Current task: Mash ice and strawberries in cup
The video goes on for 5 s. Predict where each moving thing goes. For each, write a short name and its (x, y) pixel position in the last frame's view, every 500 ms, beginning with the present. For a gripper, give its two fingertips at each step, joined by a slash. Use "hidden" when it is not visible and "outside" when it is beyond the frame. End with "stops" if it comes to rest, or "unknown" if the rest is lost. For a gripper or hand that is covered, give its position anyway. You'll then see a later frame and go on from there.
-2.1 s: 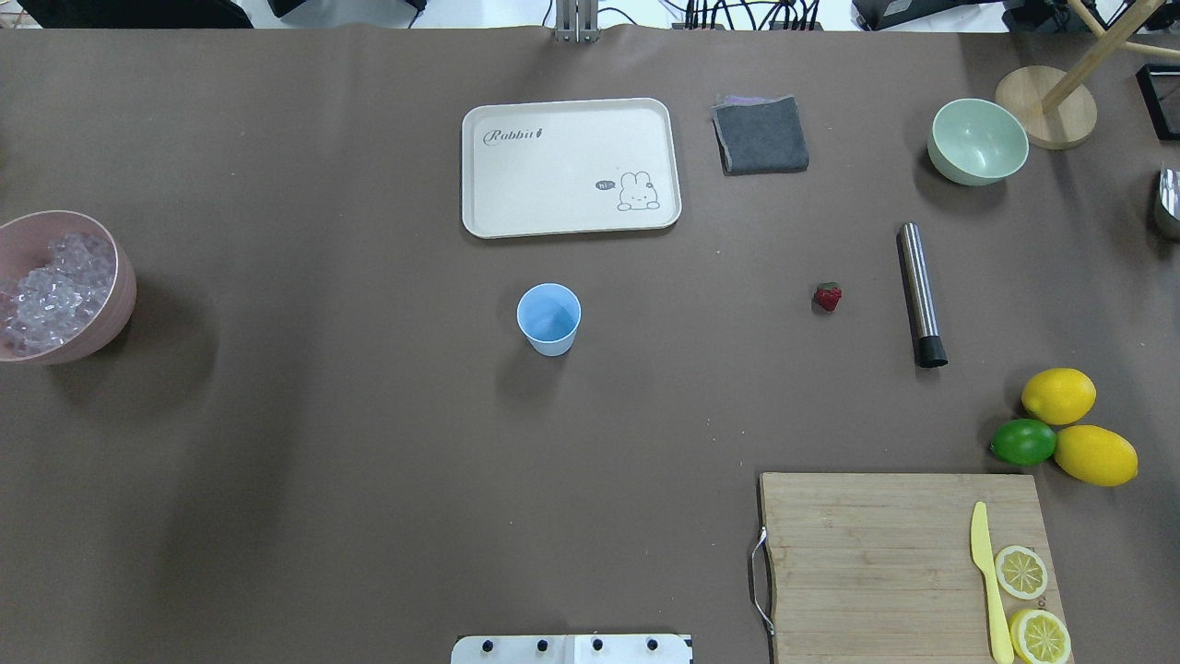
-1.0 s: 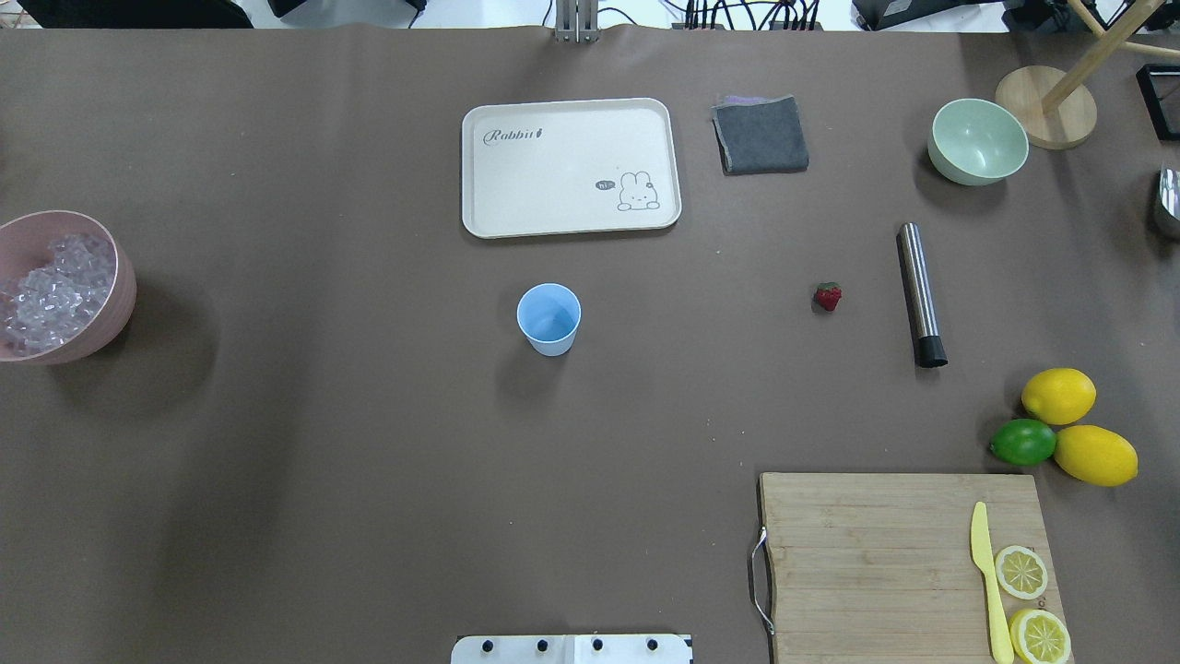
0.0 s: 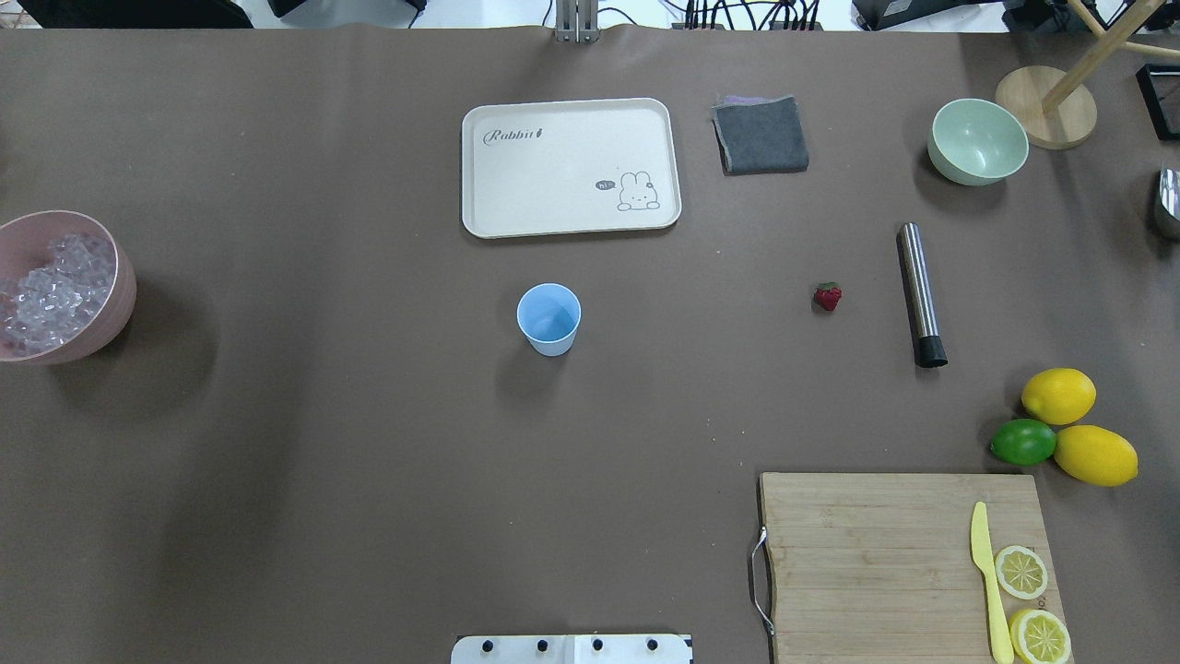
robot's left gripper: outside outside outside outside outside outside outside outside outside outside/(8, 218) (4, 257)/(70, 249)

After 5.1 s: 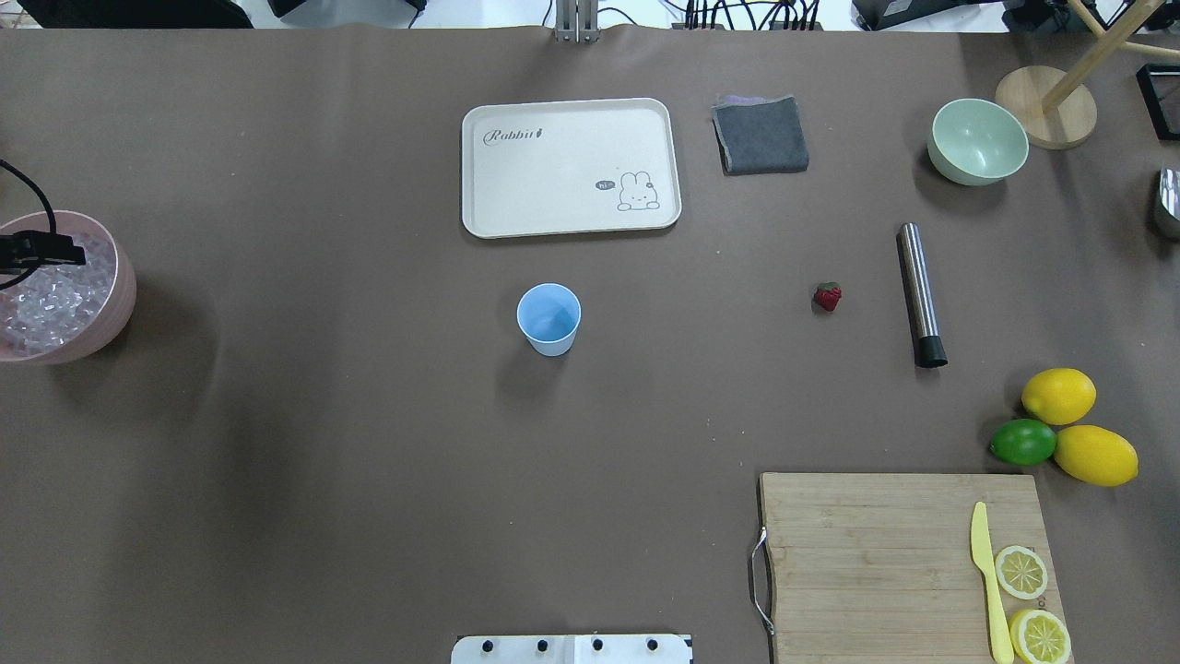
robot's left gripper: (17, 263)/(79, 255) (42, 280)/(97, 271) (34, 289)/(84, 283) (29, 293)/(78, 286) (35, 290)/(81, 284) (38, 290)/(83, 284) (53, 285)/(94, 280) (56, 286)/(91, 283) (45, 286)/(82, 283) (31, 295)/(69, 292) (36, 296)/(74, 293)

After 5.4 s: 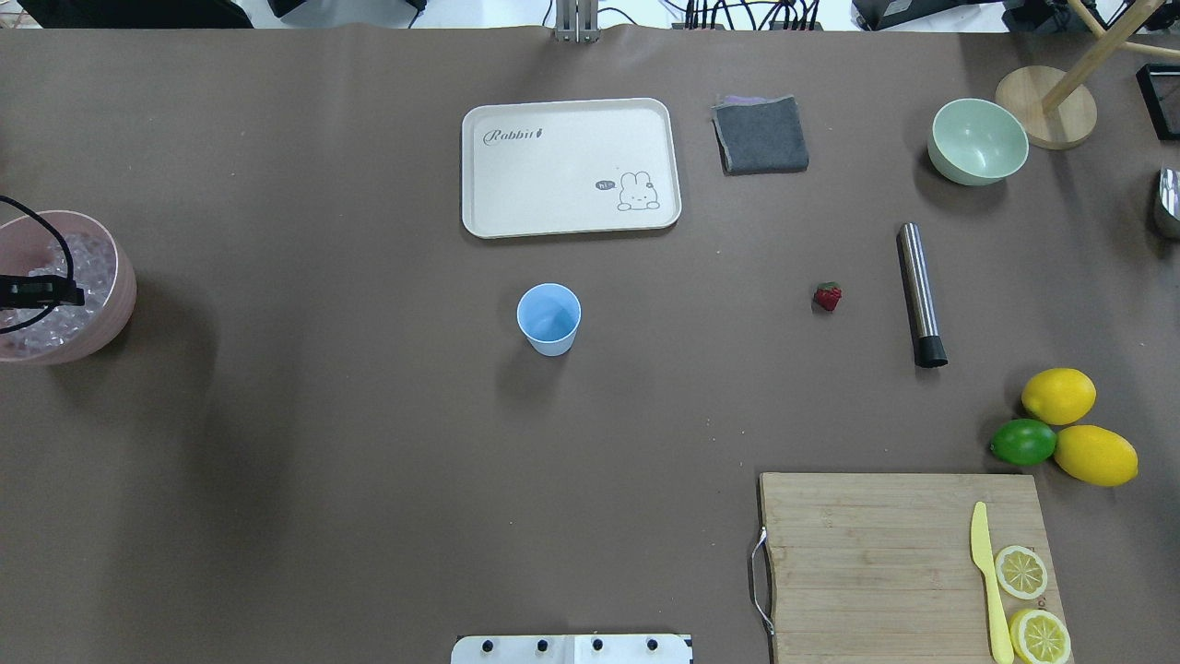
small clear ice cube: (70, 304) (71, 306) (72, 308) (52, 286) (53, 230) (100, 141) (335, 194) (515, 283) (538, 296) (547, 310) (546, 319)
robot's left gripper: (41, 298)/(79, 295) (49, 299)/(85, 297) (54, 302)/(79, 301) (44, 291)/(69, 289) outside/(11, 210) (87, 137)/(108, 130) (363, 183)/(383, 172) (499, 277)/(523, 269) (521, 292)/(544, 285) (527, 304)/(549, 297) (518, 305)/(571, 290)

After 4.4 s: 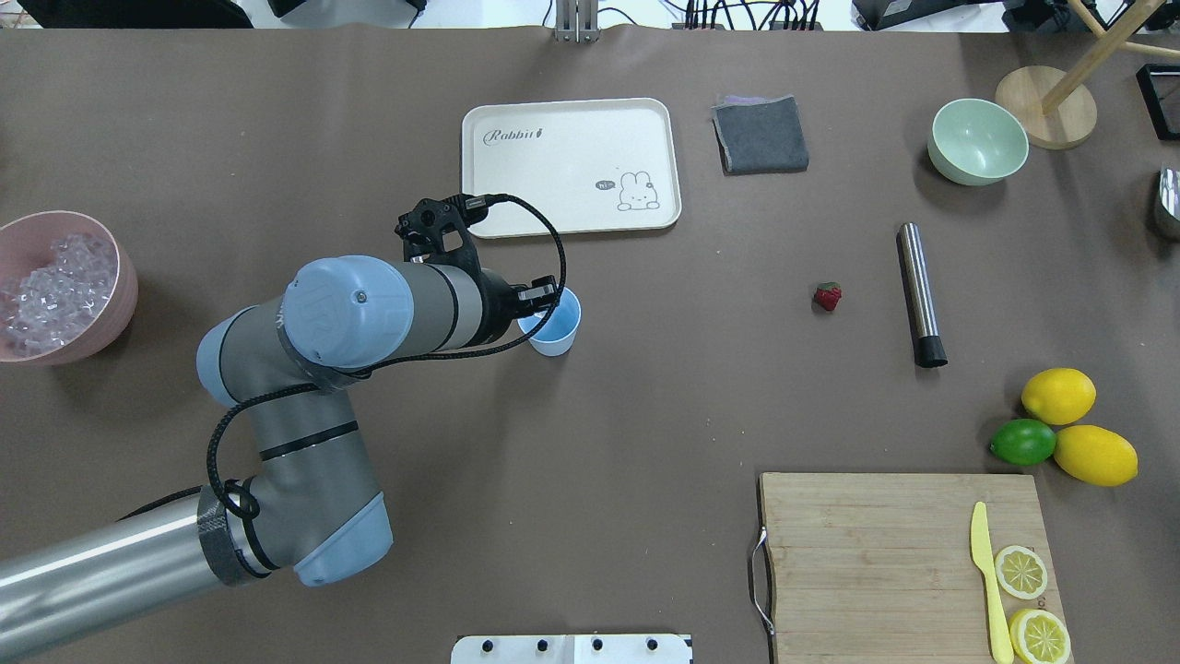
robot's left gripper: (525, 303)/(547, 297) (528, 304)/(566, 294) (464, 269)/(532, 253) (255, 213)/(333, 208) outside/(78, 203) outside outside/(23, 225) outside/(68, 224) outside/(65, 235) outside/(63, 242) outside/(61, 244)

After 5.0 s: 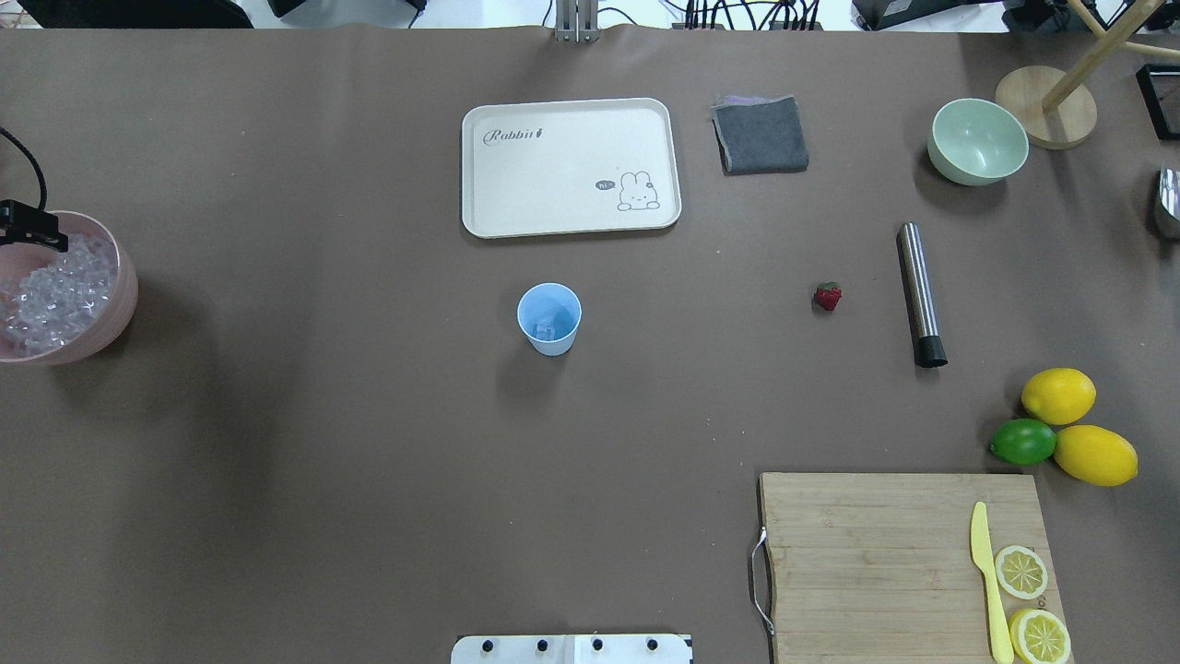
large clear ice cube: (61, 286) (61, 286) (61, 286) (61, 286) (61, 286) (61, 286) (61, 286) (61, 286) (64, 286) (36, 264) (25, 233)
robot's left gripper: outside/(61, 244) (1, 262)/(72, 254) (6, 271)/(76, 264) (14, 276)/(83, 270) (15, 276)/(83, 271) (19, 277)/(83, 273) (29, 279)/(79, 276) (45, 279)/(76, 277) (48, 281)/(78, 278) (20, 260)/(51, 257) (1, 228)/(32, 223)

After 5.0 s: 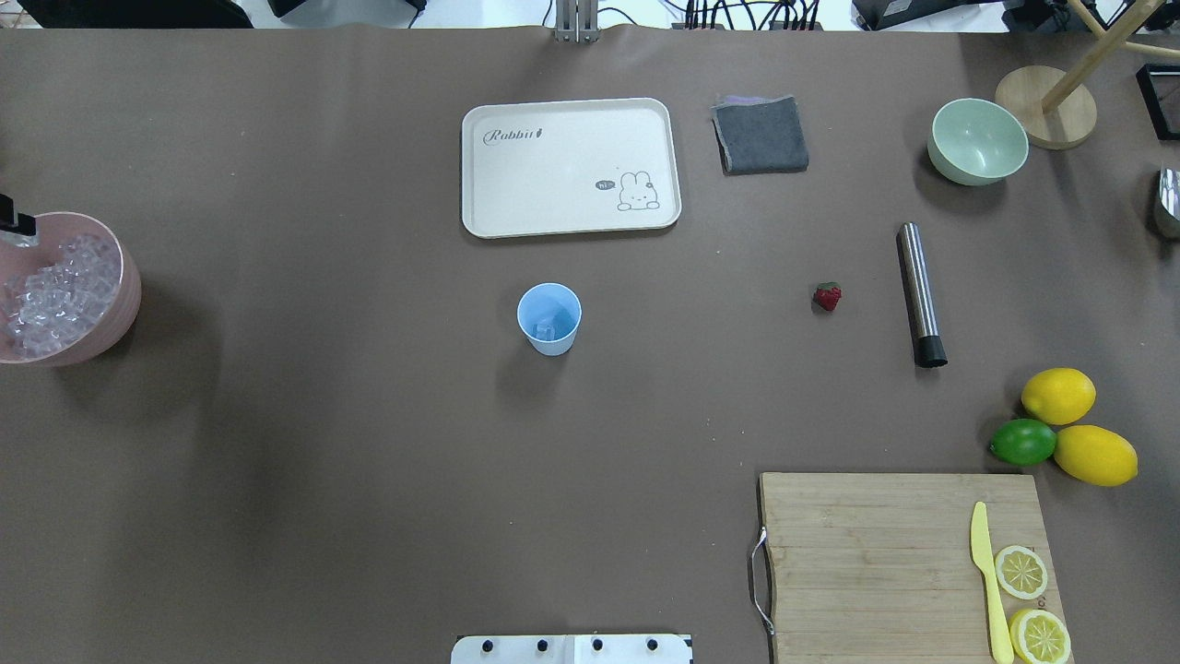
large clear ice cube: (17, 236) (125, 191) (299, 230) (419, 267) (514, 295) (545, 307) (553, 320) stops
robot's left gripper: outside/(30, 227) (103, 189)/(131, 176) (298, 221)/(325, 208) (438, 276)/(466, 262) (503, 294)/(531, 282) (525, 303)/(554, 292) (527, 303)/(561, 289) (508, 302)/(571, 276) (444, 262)/(511, 233) (295, 189)/(371, 160) (193, 133)/(272, 113)
robot's right gripper: outside outside outside outside outside outside outside outside outside (1063, 147)/(1130, 125) (917, 225)/(975, 201)

